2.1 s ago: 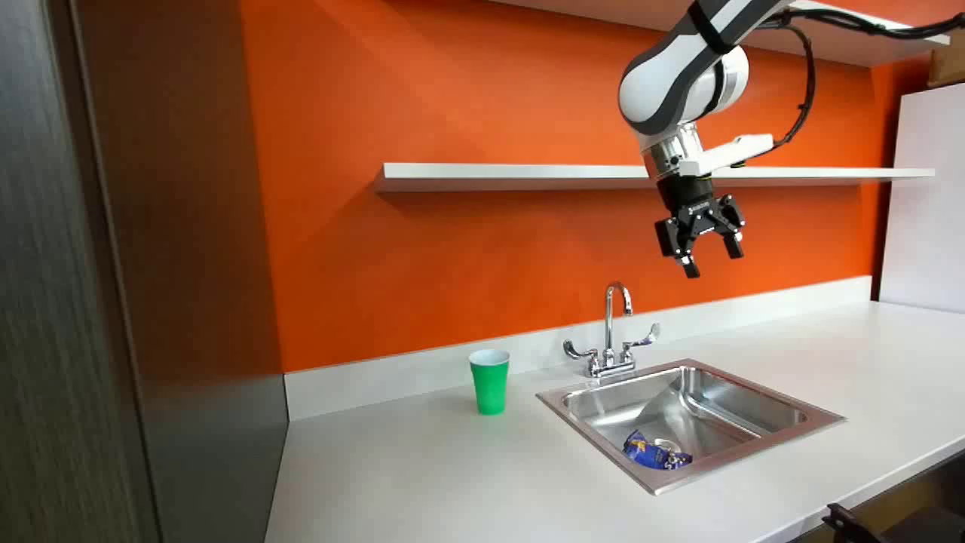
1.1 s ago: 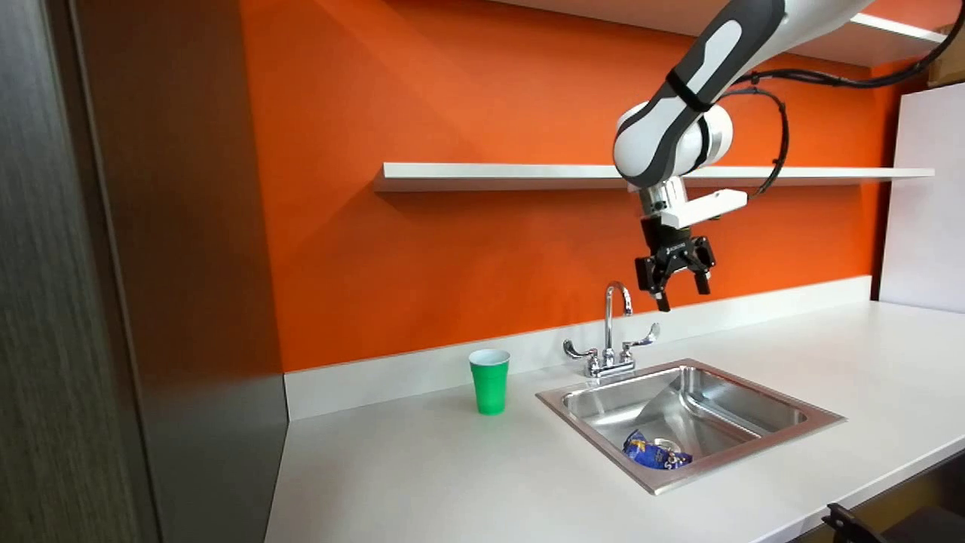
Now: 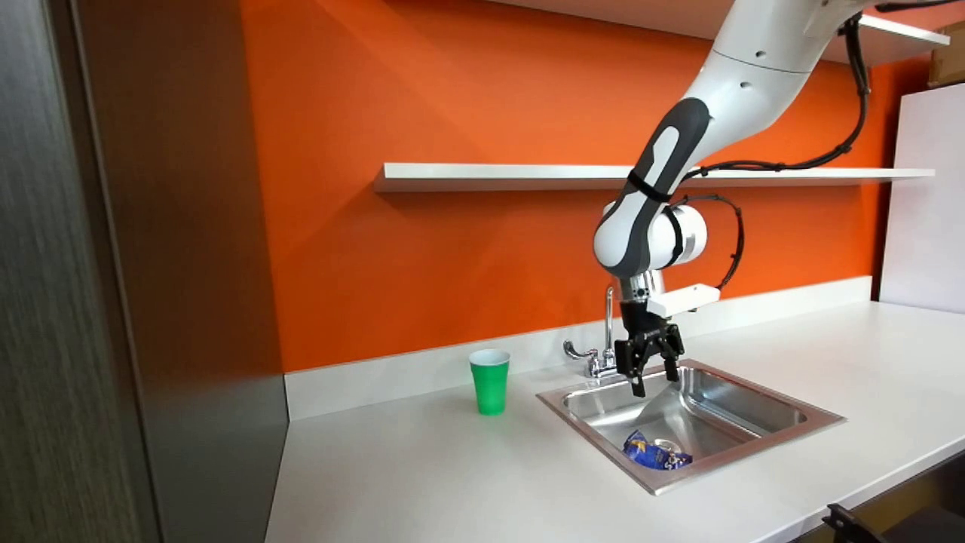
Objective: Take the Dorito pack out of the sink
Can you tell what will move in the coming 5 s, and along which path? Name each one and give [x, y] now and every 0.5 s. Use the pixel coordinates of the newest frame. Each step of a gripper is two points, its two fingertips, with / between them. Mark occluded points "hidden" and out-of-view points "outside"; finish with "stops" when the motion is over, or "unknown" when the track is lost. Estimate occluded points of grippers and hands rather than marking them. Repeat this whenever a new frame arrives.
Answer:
gripper: [670, 380]/[642, 395] [685, 399]/[660, 417] [699, 414]/[677, 434] [698, 417]/[676, 438] [694, 423]/[672, 444] [684, 427]/[664, 448] [674, 433]/[654, 456] [670, 439]/[651, 462] [670, 442]/[651, 465] [667, 456]/[659, 466] [661, 460]/[661, 460]

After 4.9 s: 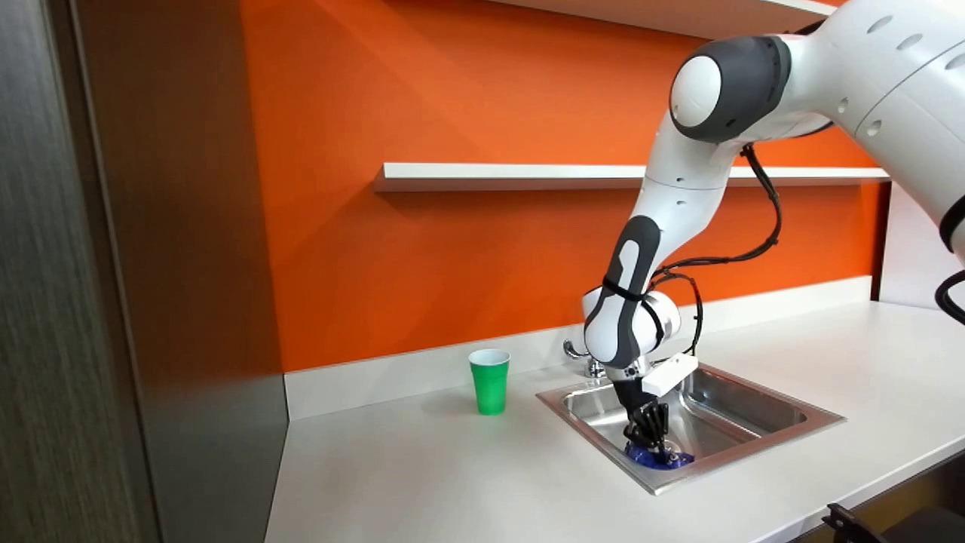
blue Doritos pack: [657, 457] [652, 451] [641, 430] [630, 404] [611, 397] [593, 411] [589, 424] [585, 436] stops
gripper: [662, 461]/[662, 462] [657, 453]/[657, 453] [644, 422]/[644, 423] [633, 393]/[633, 393] [618, 385]/[618, 386] [592, 404]/[592, 404] [587, 419]/[586, 420] [587, 412]/[583, 427] [586, 373]/[573, 401] [621, 347]/[594, 372] [666, 324]/[630, 348]

